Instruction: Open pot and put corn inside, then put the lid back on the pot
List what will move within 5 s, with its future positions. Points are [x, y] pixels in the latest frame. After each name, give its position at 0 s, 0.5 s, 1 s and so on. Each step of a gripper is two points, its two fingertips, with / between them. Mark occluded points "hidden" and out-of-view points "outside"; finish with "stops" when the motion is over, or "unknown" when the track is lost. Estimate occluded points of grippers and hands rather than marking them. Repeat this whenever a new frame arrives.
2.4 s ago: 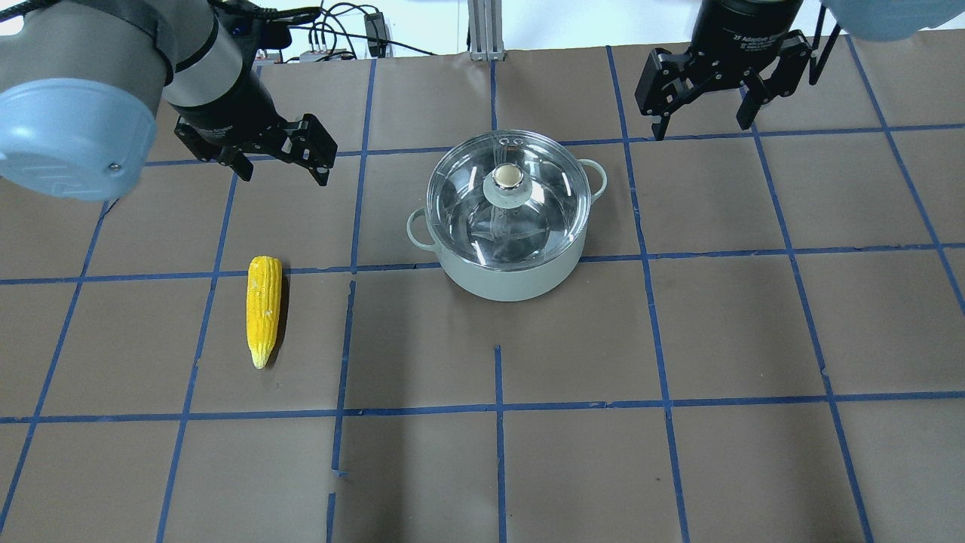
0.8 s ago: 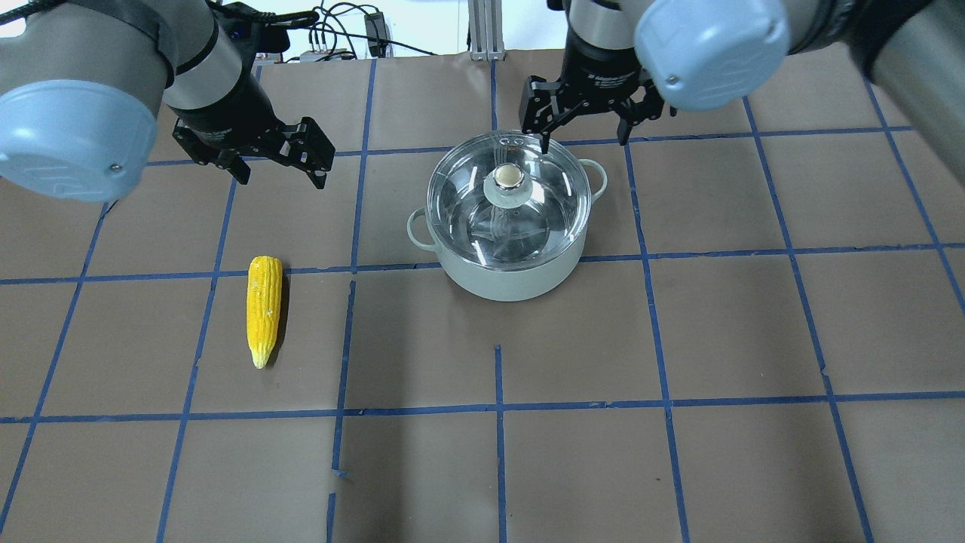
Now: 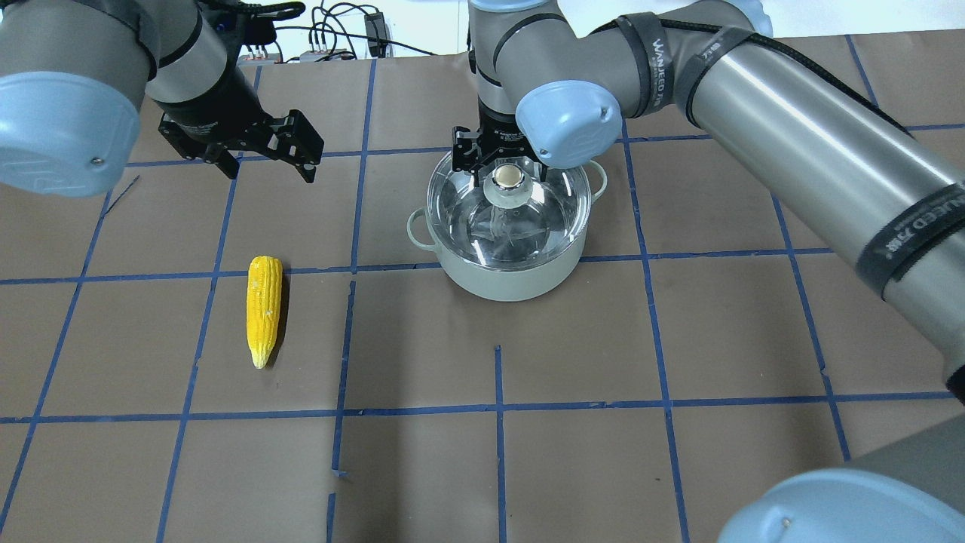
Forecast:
glass pot lid: [508, 198] [509, 194] [511, 190] [554, 166] [644, 136] [727, 137] [764, 147] stops
robot's left gripper: [239, 173]/[309, 176] [222, 169]/[294, 171] [216, 162]/[288, 163] [214, 162]/[286, 163] [212, 164]/[284, 166] [192, 193]/[259, 199] [203, 222]/[263, 225] [206, 251]/[262, 247] [221, 281]/[275, 272] [231, 289]/[283, 281] [241, 286]/[284, 279]
robot's right gripper: [484, 186]/[545, 182] [492, 192]/[542, 188] [501, 184]/[534, 182] [513, 151]/[549, 148] [641, 118]/[683, 112] [753, 103]/[800, 98] [751, 131]/[796, 127] stops

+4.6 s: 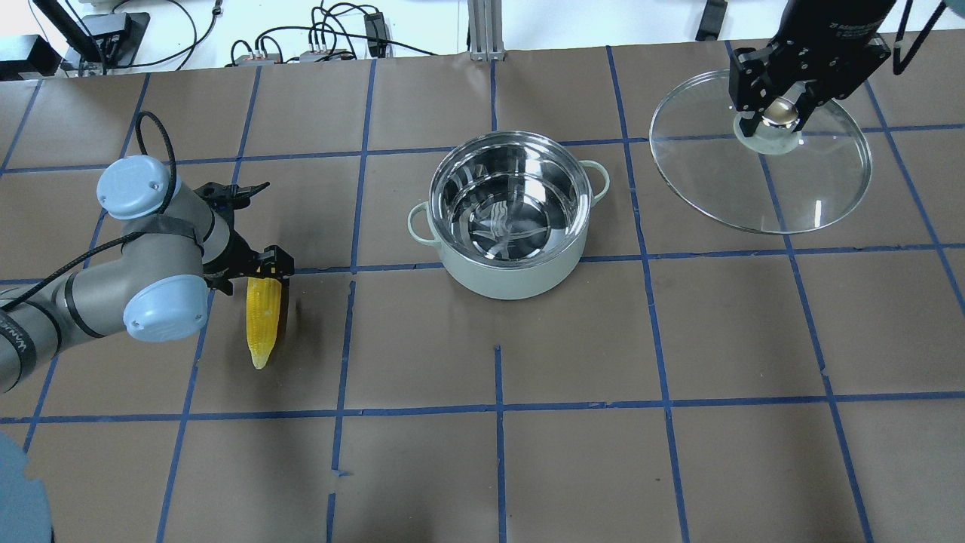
yellow corn cob: [264, 309] [263, 309] [260, 302] [268, 252] [336, 213] [440, 181] [464, 189] [488, 198] [496, 200] [502, 202] [513, 205]
robot's left gripper: [233, 289]/[284, 280] [241, 285]/[284, 279] [245, 267]/[265, 264] [265, 209]/[282, 205] [355, 165]/[373, 161] [431, 142]/[448, 139] [464, 151]/[480, 148] [471, 169]/[486, 166] [476, 172]/[497, 167] [475, 174]/[509, 165] [465, 169]/[520, 155]

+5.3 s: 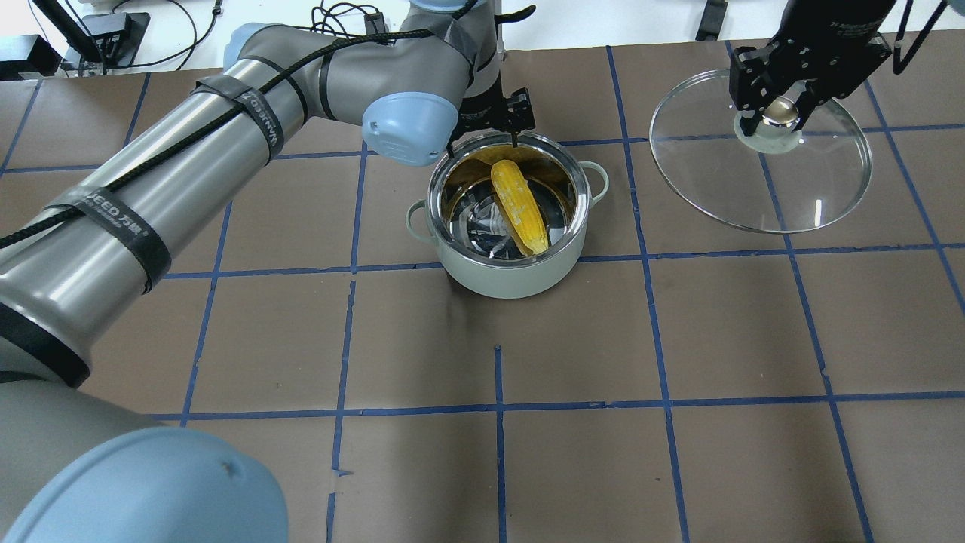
glass pot lid: [761, 151] [711, 139] [636, 146] [570, 167] [512, 190] stops
robot's left gripper: [452, 152]/[510, 141] [382, 120]/[442, 116] [270, 136]/[334, 132] [247, 168]/[312, 163] [240, 189]/[307, 183] [242, 197]/[309, 191] [242, 195]/[309, 189] [229, 187]/[299, 181] [216, 199]/[290, 190] [213, 205]/[288, 197] [198, 211]/[278, 202]
robot's right gripper: [750, 133]/[794, 128] [707, 125]/[750, 120] [600, 139]/[639, 134] [526, 165]/[563, 162] [501, 181]/[535, 180] [499, 182]/[532, 181] [498, 184]/[530, 184] [497, 187]/[530, 186] [498, 189]/[531, 188] [486, 182]/[545, 181] [548, 166]/[615, 157]

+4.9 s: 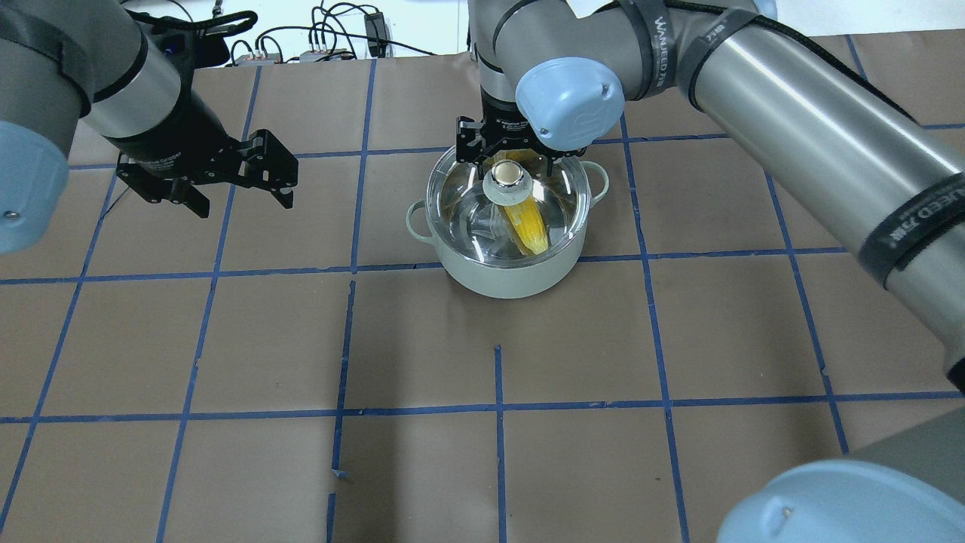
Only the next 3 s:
robot's right gripper: [514, 173]/[578, 167] [638, 159]/[712, 145] [670, 175]/[748, 155] [668, 170]/[752, 160] stops

